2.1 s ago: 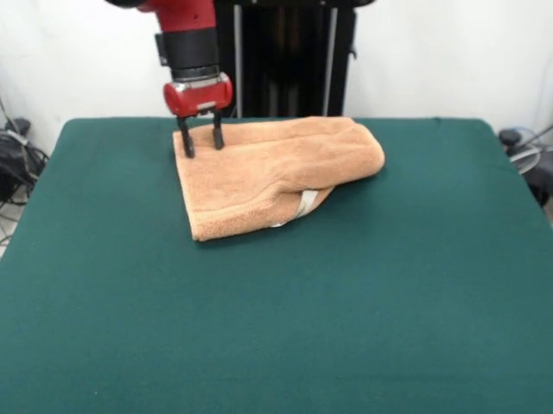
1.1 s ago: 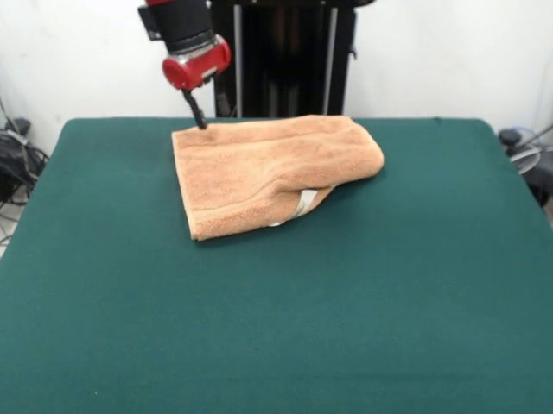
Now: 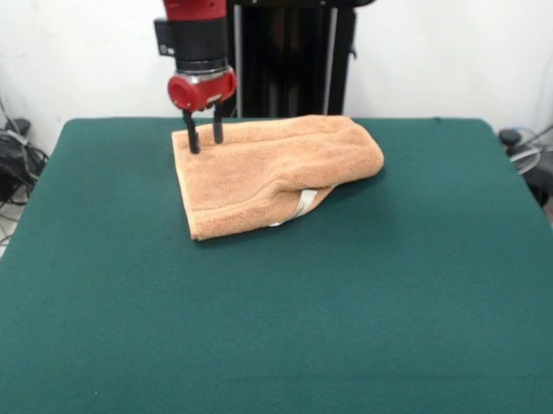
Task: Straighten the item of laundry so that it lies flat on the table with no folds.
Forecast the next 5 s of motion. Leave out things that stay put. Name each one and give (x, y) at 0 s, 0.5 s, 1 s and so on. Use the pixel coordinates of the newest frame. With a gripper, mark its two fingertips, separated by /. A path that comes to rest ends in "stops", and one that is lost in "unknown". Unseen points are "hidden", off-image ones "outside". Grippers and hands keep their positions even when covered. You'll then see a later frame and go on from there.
peach towel: (265, 171) (265, 171) (263, 170) (263, 170) (262, 170) (255, 168) (242, 167) (229, 167) (224, 168) stops
gripper: (217, 140)/(201, 148) (190, 146)/(175, 153) (185, 144)/(176, 151) (185, 144)/(178, 150) (182, 144)/(179, 150) (173, 146)/(174, 150) (147, 149)/(152, 154) (128, 154)/(137, 159) (118, 158)/(129, 163) (101, 167)/(114, 172) (80, 177)/(95, 181)

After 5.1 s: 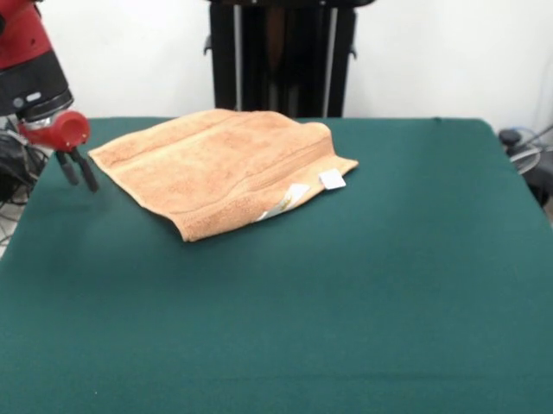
gripper: (76, 179)/(92, 183) (105, 165)/(123, 169) (179, 133)/(197, 143) (206, 96)/(211, 113) (209, 72)/(204, 91) (164, 97)/(152, 112) (161, 123)/(149, 136) (156, 124)/(146, 136) (155, 125)/(147, 136) (153, 125)/(151, 135) (151, 125)/(159, 133)

